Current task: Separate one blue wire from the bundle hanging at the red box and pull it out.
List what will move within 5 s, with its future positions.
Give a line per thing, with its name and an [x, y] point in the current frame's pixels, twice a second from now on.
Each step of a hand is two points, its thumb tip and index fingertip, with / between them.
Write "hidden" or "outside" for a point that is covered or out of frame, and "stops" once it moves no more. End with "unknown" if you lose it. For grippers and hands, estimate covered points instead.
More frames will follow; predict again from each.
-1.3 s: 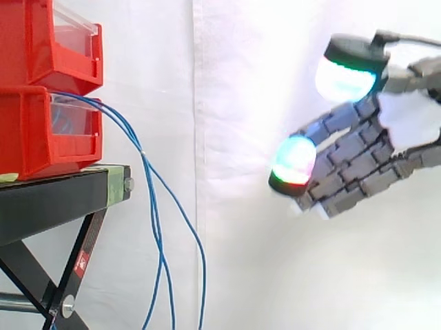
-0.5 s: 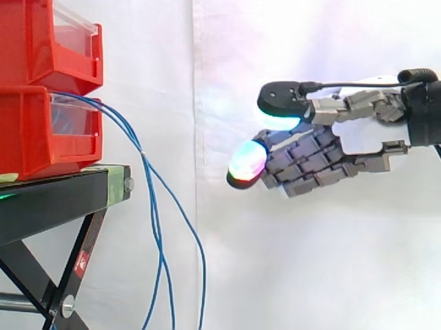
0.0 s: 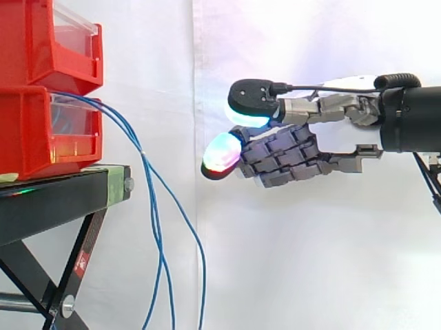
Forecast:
blue wire bundle: [154, 198] [154, 198] [154, 198] [154, 198] [154, 198] [154, 198] [154, 198] [156, 198] [158, 197] [160, 197] [165, 196]
five-fingered robot hand: [243, 117]/[220, 154] [215, 126]/[192, 166] [188, 135]/[163, 178] [161, 144]/[135, 190] [157, 144]/[132, 188] [152, 143]/[131, 183] [145, 143]/[129, 179] [138, 140]/[125, 173] [134, 134]/[123, 165] [136, 136]/[126, 165] [143, 134]/[131, 165]

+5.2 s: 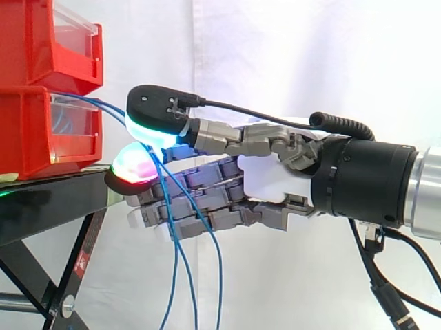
five-fingered robot hand: [145, 133]/[134, 164] [148, 135]/[135, 165] [150, 138]/[137, 165] [152, 141]/[139, 166] [153, 147]/[140, 172] [152, 146]/[138, 171] [149, 136]/[133, 162] [148, 141]/[130, 164] [146, 145]/[128, 166] [146, 142]/[126, 166] [146, 136]/[125, 163]

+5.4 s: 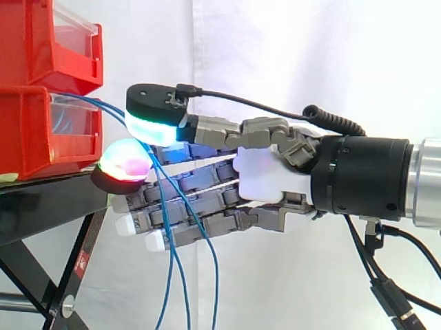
blue wire bundle: [165, 195] [171, 193] [185, 188] [181, 188] [185, 184] [187, 181] [187, 180] [194, 180] [204, 179] [215, 173] [226, 165]
five-fingered robot hand: [146, 131]/[125, 161] [156, 136]/[136, 168] [165, 122]/[146, 154] [165, 129]/[145, 153] [164, 122]/[144, 147] [163, 117]/[143, 142] [163, 119]/[143, 142] [163, 121]/[143, 143] [163, 123]/[143, 144] [167, 119]/[147, 141] [172, 114]/[152, 137]

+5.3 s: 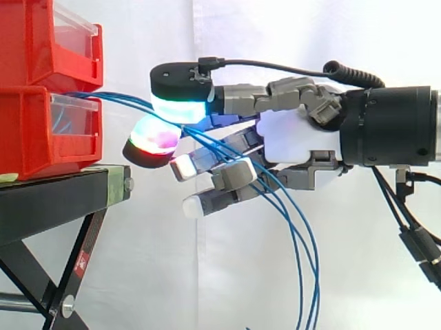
blue wire bundle: [233, 161] [252, 144] [267, 131] [268, 133] [263, 131] [263, 131] [263, 131] [262, 130] stops
five-fingered robot hand: [174, 111]/[154, 135] [187, 85]/[167, 111] [197, 66]/[177, 93] [199, 75]/[179, 98] [202, 85]/[179, 99] [200, 78]/[179, 99] [198, 71]/[180, 99] [197, 69]/[179, 98] [196, 67]/[179, 98] [196, 65]/[179, 97] [196, 61]/[179, 96]

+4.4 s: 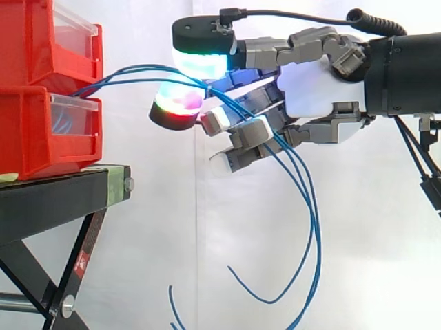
five-fingered robot hand: [196, 65]/[178, 97] [196, 62]/[179, 96] [196, 58]/[180, 96] [195, 63]/[180, 96] [195, 65]/[180, 96] [195, 66]/[180, 96] [198, 72]/[180, 96] [199, 76]/[180, 96] [197, 64]/[180, 95] [196, 59]/[181, 95] [196, 59]/[182, 95]

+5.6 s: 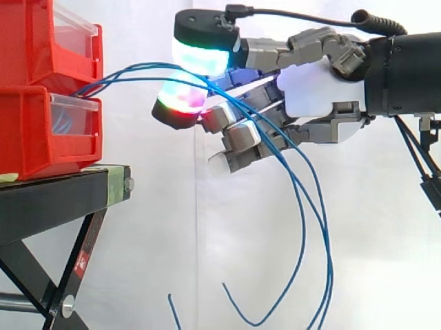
blue wire bundle: [263, 131] [263, 131] [265, 130] [257, 132] [249, 134] [253, 135] [258, 134] [265, 132] [258, 135] [251, 138] [250, 140]

